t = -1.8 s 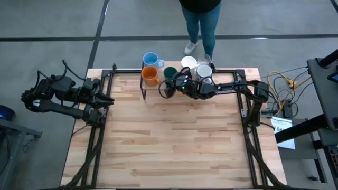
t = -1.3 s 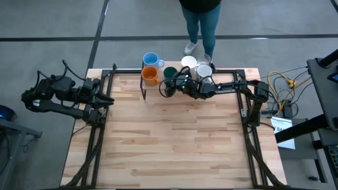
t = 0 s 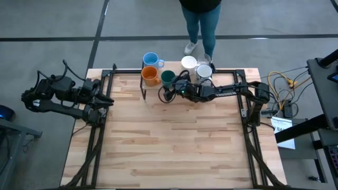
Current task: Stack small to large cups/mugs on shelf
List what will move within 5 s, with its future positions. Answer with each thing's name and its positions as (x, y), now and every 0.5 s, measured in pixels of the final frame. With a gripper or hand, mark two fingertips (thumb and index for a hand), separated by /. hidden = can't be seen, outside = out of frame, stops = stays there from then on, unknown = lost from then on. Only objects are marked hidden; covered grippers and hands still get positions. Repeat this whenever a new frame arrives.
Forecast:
human hand: outside outside outside outside outside outside outside outside outside (189, 36)/(185, 40) (216, 31)/(213, 35)

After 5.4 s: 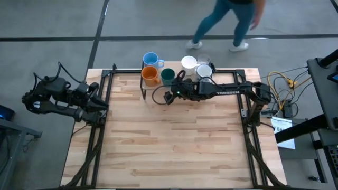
robot's left gripper: (111, 107)/(111, 109) (108, 106)/(107, 108) (103, 102)/(102, 105) (98, 98)/(97, 100) (77, 90)/(76, 92) (77, 97)/(76, 99) (79, 103)/(79, 105) (79, 109)/(79, 111) (84, 115)/(84, 117) (80, 94)/(82, 95) (96, 68)/(97, 69)
robot's right gripper: (165, 92)/(175, 86) (155, 118)/(163, 111) (154, 144)/(152, 134) (175, 133)/(175, 133) (223, 98)/(223, 98) (236, 88)/(236, 88) (235, 90)/(235, 90) (225, 106)/(225, 106) (221, 108)/(221, 108) stops

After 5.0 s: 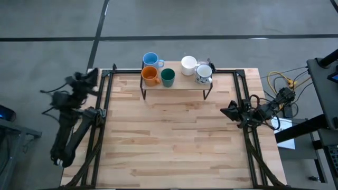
robot's left gripper: (96, 68)/(97, 69) (113, 74)/(114, 74) (115, 77)/(116, 77) (130, 88)/(131, 88) (139, 95)/(139, 96) (140, 94)/(141, 95) (142, 96)/(142, 97) (143, 98)/(144, 99) (144, 101)/(144, 102) (144, 103)/(144, 105) (143, 105)/(144, 107)

